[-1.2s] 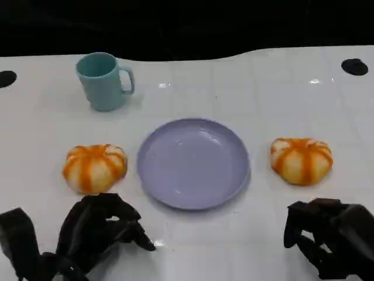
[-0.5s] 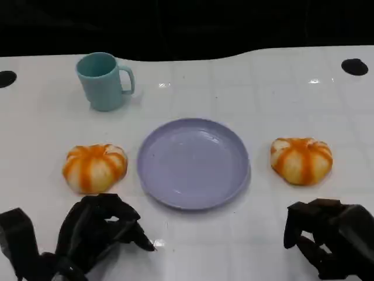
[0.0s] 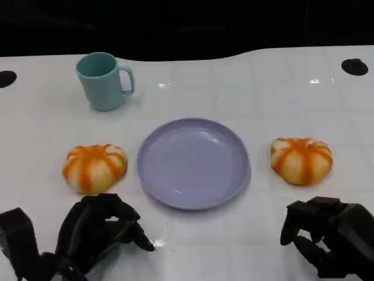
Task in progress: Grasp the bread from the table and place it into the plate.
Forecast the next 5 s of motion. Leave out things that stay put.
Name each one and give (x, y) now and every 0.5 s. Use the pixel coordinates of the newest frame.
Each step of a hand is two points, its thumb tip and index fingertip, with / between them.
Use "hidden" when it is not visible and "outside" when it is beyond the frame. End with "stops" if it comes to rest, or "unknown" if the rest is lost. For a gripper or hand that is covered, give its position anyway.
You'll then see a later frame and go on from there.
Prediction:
orange striped bread roll: (302, 161) (302, 161) (302, 161) (302, 161) (302, 161) (302, 161) (302, 159) (306, 162) (304, 155) (282, 133) (254, 136)
right black robot hand: (294, 238)/(283, 244) (289, 227)/(270, 215) (297, 215)/(277, 179) (305, 204)/(284, 142) (302, 193)/(280, 130) (299, 195)/(276, 138) (297, 189)/(277, 139) (299, 187)/(283, 153) (295, 180)/(283, 149) (273, 159)/(262, 129) (247, 162)/(232, 131)

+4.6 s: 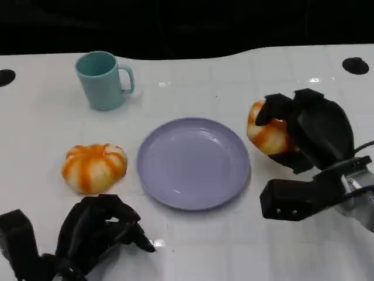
orange striped bread roll: (277, 128) (248, 137) (219, 147) (199, 154) (193, 160) (188, 165) (185, 167) stops
right black robot hand: (268, 155)/(257, 124) (242, 164)/(225, 132) (216, 174)/(193, 141) (206, 182)/(180, 145) (220, 188)/(194, 143) (234, 193)/(209, 141) (259, 216)/(245, 180) (283, 248)/(282, 234) (288, 264)/(293, 253) (287, 259)/(292, 249) (286, 256)/(292, 246)

